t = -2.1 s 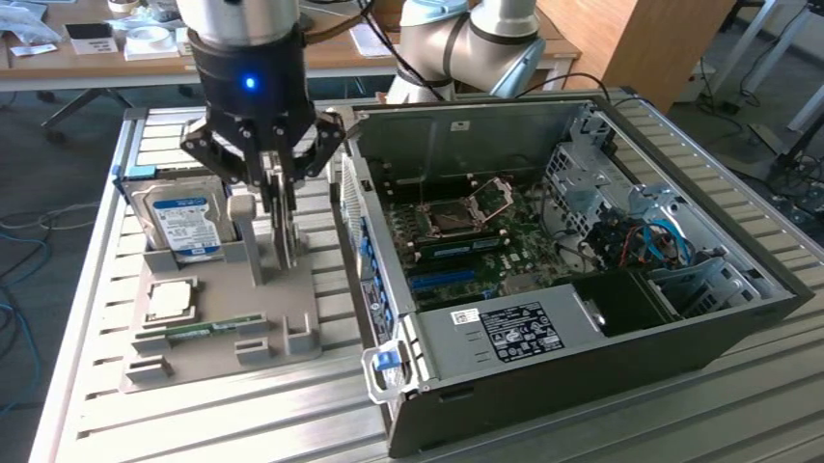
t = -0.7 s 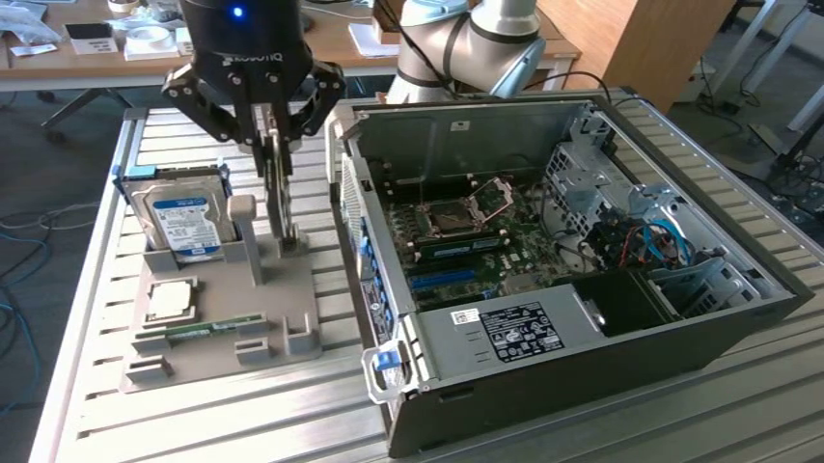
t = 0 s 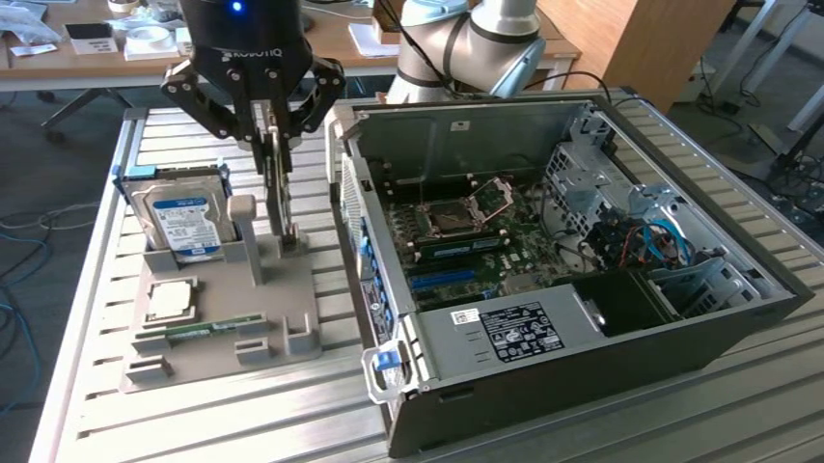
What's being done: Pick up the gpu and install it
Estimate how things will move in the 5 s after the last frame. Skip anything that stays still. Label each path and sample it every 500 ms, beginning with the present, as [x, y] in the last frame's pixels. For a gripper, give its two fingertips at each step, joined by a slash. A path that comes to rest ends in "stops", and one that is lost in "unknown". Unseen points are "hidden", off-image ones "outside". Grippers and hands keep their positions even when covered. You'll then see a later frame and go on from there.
green graphics card with black fan: [276, 181] [276, 181] [279, 181] [285, 180] [296, 178] [307, 175] [318, 173] [328, 170] [337, 168] [349, 166] [362, 163]
gripper: [285, 171]/[266, 172] [285, 171]/[266, 172] [288, 171]/[269, 172] [295, 169]/[276, 171] [304, 168]/[286, 169] [316, 166]/[298, 167] [326, 163]/[308, 164] [334, 159]/[316, 161] [343, 156]/[325, 157] [354, 153]/[336, 155] [365, 151]/[348, 152]

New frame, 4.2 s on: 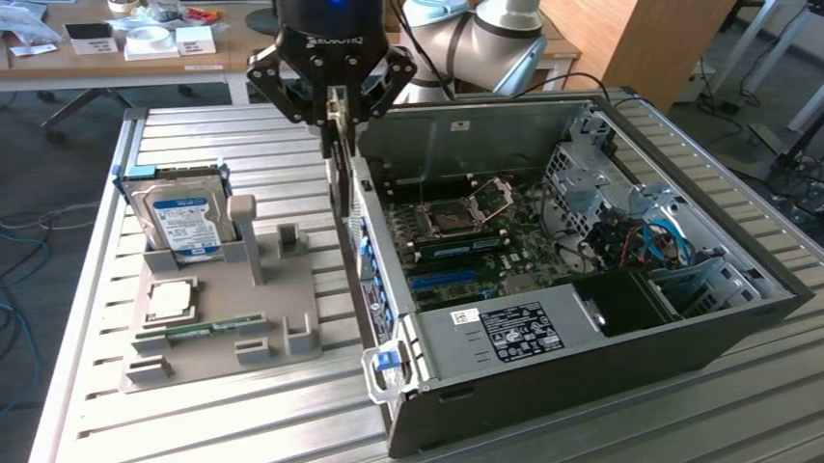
green graphics card with black fan: [341, 167] [355, 165] [368, 162] [381, 159] [399, 157] [415, 155] [430, 152] [444, 150] [457, 148] [471, 146] [486, 144]
gripper: [347, 155]/[329, 156] [358, 152]/[341, 154] [370, 150]/[353, 151] [385, 147]/[368, 149] [401, 145]/[385, 146] [416, 143]/[400, 144] [431, 141]/[415, 142] [445, 140]/[430, 141] [458, 139]/[443, 140] [471, 138]/[455, 139] [486, 137]/[471, 138]

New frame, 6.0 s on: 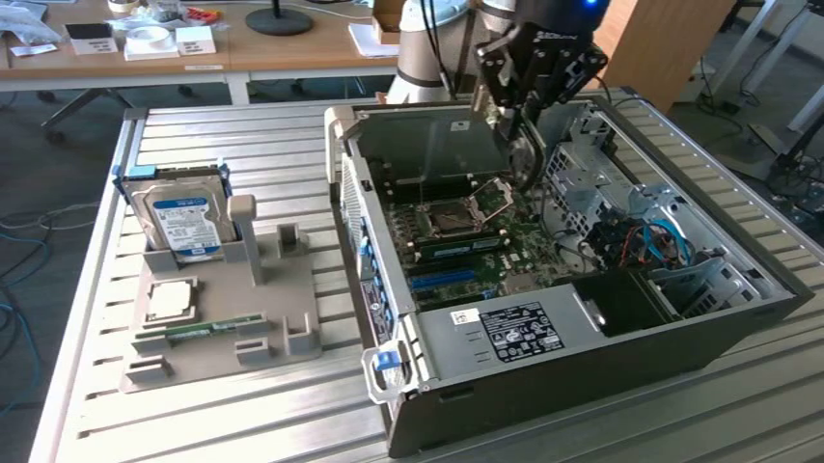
green graphics card with black fan: [514, 140] [529, 139] [540, 137] [547, 136] [553, 135] [555, 134] [560, 134] [567, 134] stops
gripper: [522, 133]/[508, 134] [538, 132]/[524, 132] [551, 130]/[538, 131] [560, 129]/[547, 130] [563, 129]/[550, 130] [565, 129]/[552, 130] [572, 128]/[559, 130] [579, 129]/[566, 130] stops

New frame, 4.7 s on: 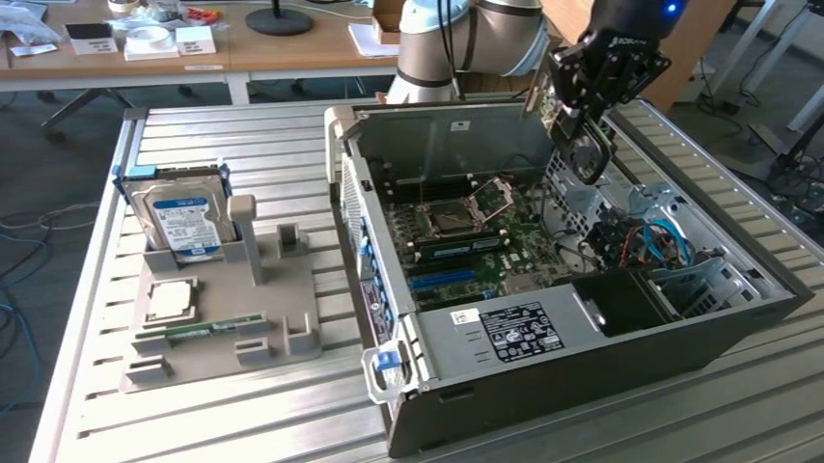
green graphics card with black fan: [570, 134] [571, 137] [573, 140] [575, 141] [578, 143] [578, 147] [575, 151] [574, 154] [573, 156] [577, 155] [580, 154]
gripper: [580, 131]/[568, 132] [580, 135]/[567, 136] [584, 136]/[572, 137] [588, 139]/[575, 140] [589, 140]/[577, 142] [588, 144]/[575, 146] [586, 148]/[574, 149] [585, 151]/[572, 152] [584, 152]/[572, 153] [587, 152]/[575, 153] [592, 152]/[579, 153]

